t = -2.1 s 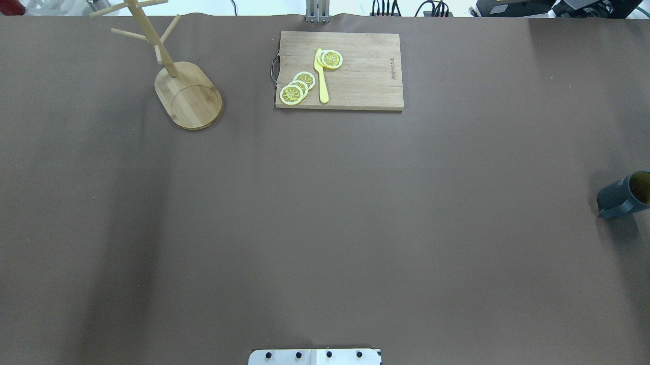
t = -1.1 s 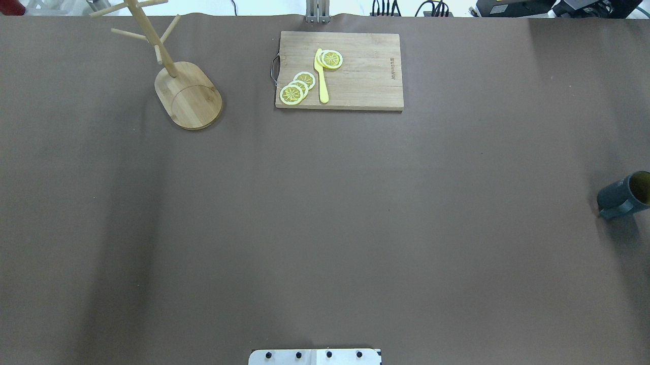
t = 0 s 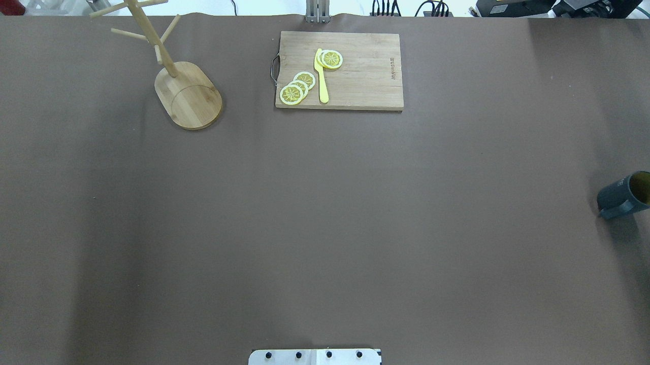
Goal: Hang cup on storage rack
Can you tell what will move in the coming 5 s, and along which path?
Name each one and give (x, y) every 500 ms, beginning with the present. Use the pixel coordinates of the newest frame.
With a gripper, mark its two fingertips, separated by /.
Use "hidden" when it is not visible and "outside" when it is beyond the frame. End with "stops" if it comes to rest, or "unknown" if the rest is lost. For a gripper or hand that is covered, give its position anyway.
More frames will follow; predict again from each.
blue mug: (626, 195) (626, 195) (626, 195) (626, 195) (622, 190) (616, 183) (580, 165) (492, 147) (393, 168) (340, 191) (333, 199)
robot's right gripper: outside outside outside outside outside outside (617, 160)/(618, 161) (515, 144)/(517, 144) (408, 171)/(409, 172) (351, 197)/(352, 198) (342, 203)/(343, 204)

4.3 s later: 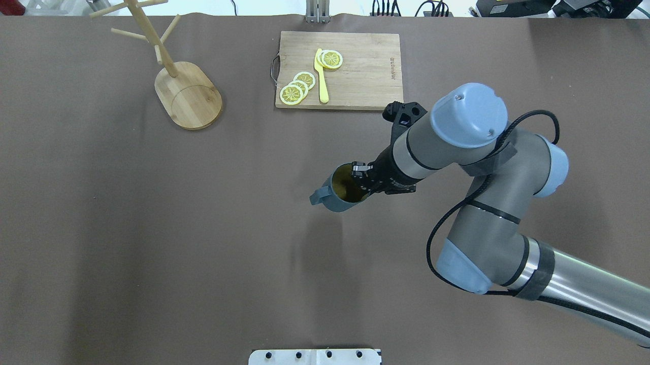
blue mug: (342, 188) (336, 196) (329, 204) (324, 207) stops
robot's left gripper: outside outside outside outside outside (62, 91)/(81, 105) (158, 120)/(176, 142) (236, 161)/(252, 186) (265, 199)/(282, 227) (281, 212)/(300, 240) (286, 211)/(305, 238)
robot's right gripper: (365, 191)/(367, 191) (342, 202)/(344, 202) (346, 205)/(347, 205) (346, 203)/(347, 203) (332, 204)/(352, 200) (343, 181)/(383, 175) (411, 151)/(451, 148) (468, 142)/(507, 136) (502, 138)/(539, 130) (541, 132)/(576, 124) (550, 132)/(585, 123)

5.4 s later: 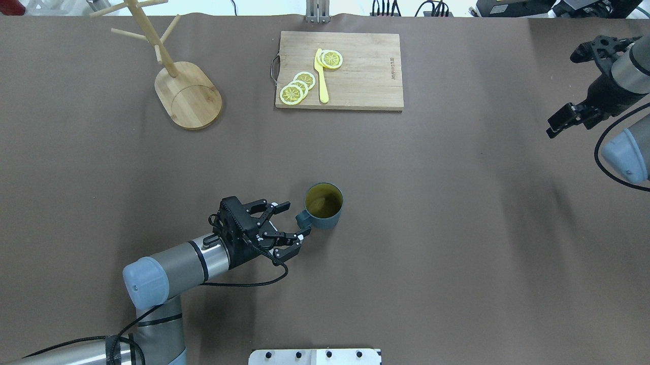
blue mug: (322, 206) (322, 206) (324, 204) (327, 202) (318, 168) (289, 126) (255, 82) (224, 45) (206, 20) (198, 2) (187, 1)
robot's left gripper: (290, 206)/(309, 230) (294, 207)/(309, 225) (303, 210)/(312, 220) (310, 211)/(316, 216) (303, 179)/(308, 183) (271, 131)/(276, 131) (231, 87)/(233, 82) (204, 55)/(203, 46) (184, 29)/(180, 18) (182, 11)/(177, 1) (170, 9)/outside

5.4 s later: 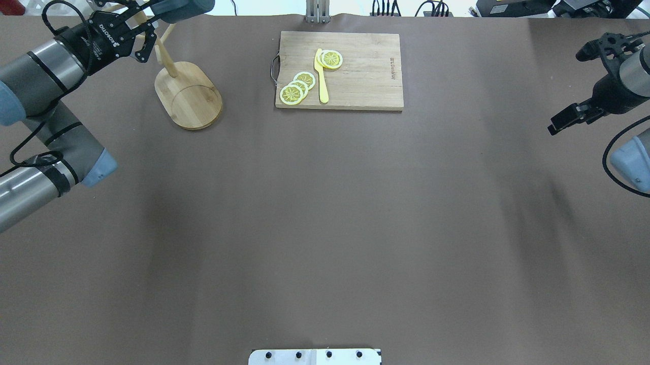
blue mug: (181, 3) (172, 3) (166, 8) (165, 10) stops
robot's left gripper: (165, 11)/(159, 2) (156, 10)/(149, 1) (150, 18)/(144, 9) (149, 19)/(142, 10) (150, 27)/(136, 8) (142, 47)/(112, 6) (111, 72)/(82, 31) (86, 86)/(71, 61) (23, 65)/(32, 62) outside outside
robot's right gripper: (555, 130)/(589, 120) (554, 130)/(588, 119) (554, 129)/(588, 118) (554, 128)/(588, 117) (553, 127)/(587, 115) (552, 127)/(586, 115) (553, 127)/(587, 116) (555, 126)/(589, 115) (572, 120)/(607, 109) (587, 117)/(625, 106) (601, 121)/(639, 111)

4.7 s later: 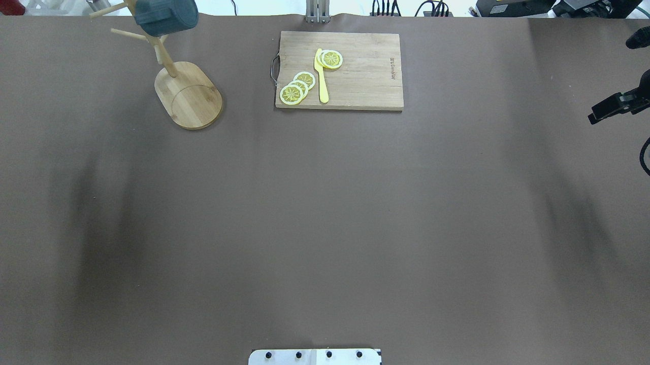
robot's right gripper: (596, 119)/(634, 109) (602, 122)/(640, 112) (604, 123)/(643, 114) (642, 129)/outside outside outside stops

